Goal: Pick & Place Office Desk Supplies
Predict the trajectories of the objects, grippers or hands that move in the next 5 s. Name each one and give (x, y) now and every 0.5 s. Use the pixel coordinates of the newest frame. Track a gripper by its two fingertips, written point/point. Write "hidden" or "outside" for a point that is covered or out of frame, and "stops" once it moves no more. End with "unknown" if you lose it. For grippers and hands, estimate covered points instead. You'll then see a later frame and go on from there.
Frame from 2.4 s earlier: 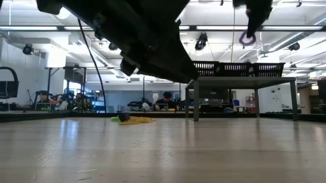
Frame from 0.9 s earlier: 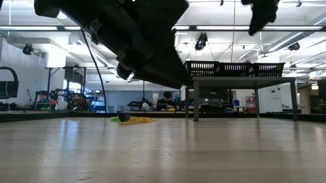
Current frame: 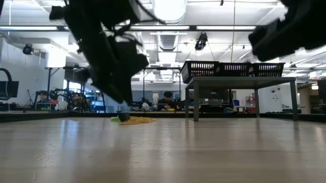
yellow rubber band: (137, 121) (137, 121) (137, 121) (145, 111) (160, 95) (186, 52) (192, 49) hidden hidden hidden hidden
robot's left gripper: (122, 102)/(131, 103) (124, 118)/(130, 118) (127, 119)/(131, 118) (130, 124)/(130, 124) (153, 76)/(153, 76) (188, 19)/(188, 19) (191, 11)/(191, 11) (193, 44)/(193, 44) (185, 52)/(191, 51) (146, 48)/(151, 48) (126, 102)/(134, 99)
robot's right gripper: (264, 47)/(256, 51) (255, 84)/(248, 85) (254, 83)/(248, 84) (255, 86)/(249, 86) (277, 113)/(272, 113) (300, 127)/(295, 126) stops

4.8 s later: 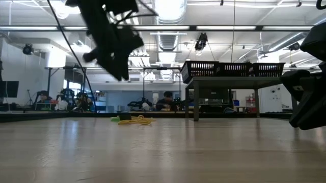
small black block: (125, 117) (125, 117) (125, 117) (123, 113) (151, 84) (188, 90) (210, 80) (212, 77) (214, 80) (215, 81) (201, 50)
robot's left gripper: (122, 79)/(128, 78) (120, 109)/(129, 106) (120, 117)/(129, 116) (123, 117)/(124, 117) (147, 83)/(147, 83) (186, 89)/(186, 89) (210, 76)/(210, 76) (211, 75)/(211, 75) (214, 71)/(214, 71) (206, 76)/(212, 74) (193, 92)/(204, 89)
robot's right gripper: (299, 127)/(294, 126) (299, 127)/(294, 125) (299, 126)/(294, 124) (299, 127)/(294, 125) (299, 127)/(294, 125) (279, 104)/(272, 104) (252, 67)/(237, 74) (234, 61)/(221, 68) (224, 62)/(218, 66) (226, 82)/(226, 82) (201, 37)/(201, 37)

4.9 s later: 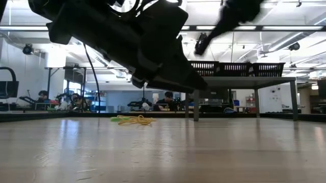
small black block: (202, 48) (200, 60) hidden hidden hidden hidden hidden hidden hidden hidden hidden
yellow rubber band: (135, 121) (135, 121) (135, 121) (135, 121) (135, 121) (135, 121) (135, 121) (148, 113) (191, 73) (193, 48) hidden
robot's left gripper: (194, 91)/(206, 88) (192, 94)/(202, 92) (188, 98)/(198, 98) (189, 98)/(198, 97) (134, 83)/(143, 83) (120, 108)/(130, 107) (118, 118)/(127, 117) (136, 122)/(137, 122) (184, 41)/(184, 41) (187, 26)/(187, 26) (192, 60)/(193, 59)
robot's right gripper: (208, 43)/(208, 43) (196, 60)/(196, 60) (201, 65)/(202, 65) (202, 47)/(204, 50) (219, 42)/(216, 46) (271, 71)/(263, 74) (267, 98)/(260, 98) (268, 103)/(262, 104) (302, 119)/(294, 119) (299, 118)/(292, 117) (300, 118)/(292, 118)

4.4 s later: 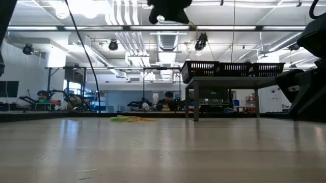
green coil hair tie: (120, 119) (120, 119) (120, 119) (120, 119) (120, 119) (122, 119) (117, 101) (89, 97) (63, 101) (117, 97) (166, 87)
yellow rubber band: (135, 119) (135, 119) (135, 119) (135, 119) (135, 119) (136, 119) (132, 112) (110, 112) (82, 117) (91, 121) (94, 123)
robot's left gripper: (188, 21)/(188, 21) (192, 57)/(192, 57) (189, 53)/(197, 51) (166, 55)/(173, 54) (109, 95)/(114, 98) (112, 120)/(118, 122) (109, 104)/(110, 104) (88, 92)/(89, 92) (50, 89)/(50, 90) (109, 98)/(109, 99) (146, 93)/(147, 94)

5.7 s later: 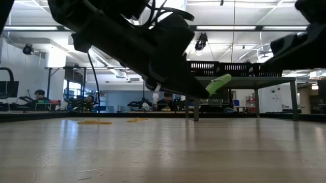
green coil hair tie: (218, 85) (221, 89) (226, 86) (236, 53) (245, 21) (252, 53) hidden hidden hidden hidden hidden
robot's left gripper: (205, 96)/(206, 95) (215, 102)/(216, 102) (214, 103)/(216, 102) (212, 103)/(219, 101) (210, 104)/(221, 101) (209, 105)/(220, 103) (208, 106)/(219, 104) (205, 111)/(215, 110) (188, 102)/(198, 103) (126, 100)/(136, 101) (125, 121)/(139, 120)
robot's right gripper: (268, 70)/(262, 71) (246, 86)/(234, 76) (230, 99)/(222, 90) (251, 109)/(250, 108) (252, 27)/(251, 28) (250, 50)/(250, 50) (258, 66)/(259, 66) (262, 58)/(265, 59) (241, 32)/(239, 37) (265, 55)/(254, 60) (271, 104)/(259, 105)

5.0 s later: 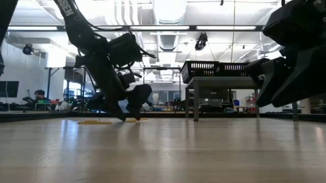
yellow rubber band: (137, 120) (134, 120) (159, 77) (190, 24) hidden hidden hidden hidden hidden hidden hidden
yellow rubber band: (94, 123) (94, 123) (94, 123) (94, 123) (94, 123) (94, 123) (94, 123) (94, 123) (94, 122) (99, 114) (129, 77)
robot's left gripper: (125, 121)/(139, 120) (132, 123)/(135, 123) (142, 87)/(143, 87) (191, 6)/(192, 5) (203, 37)/(203, 37) (196, 61)/(198, 61) (187, 52)/(194, 50) (130, 57)/(134, 58) (85, 106)/(93, 106) (80, 125)/(88, 125) (106, 105)/(107, 105)
robot's right gripper: (271, 104)/(259, 105) (269, 102)/(259, 102) (269, 116)/(262, 115) (280, 142)/(272, 140) (282, 140)/(275, 137) (283, 141)/(276, 139) (283, 142)/(276, 140) (284, 142)/(277, 140) (283, 140)/(276, 138) stops

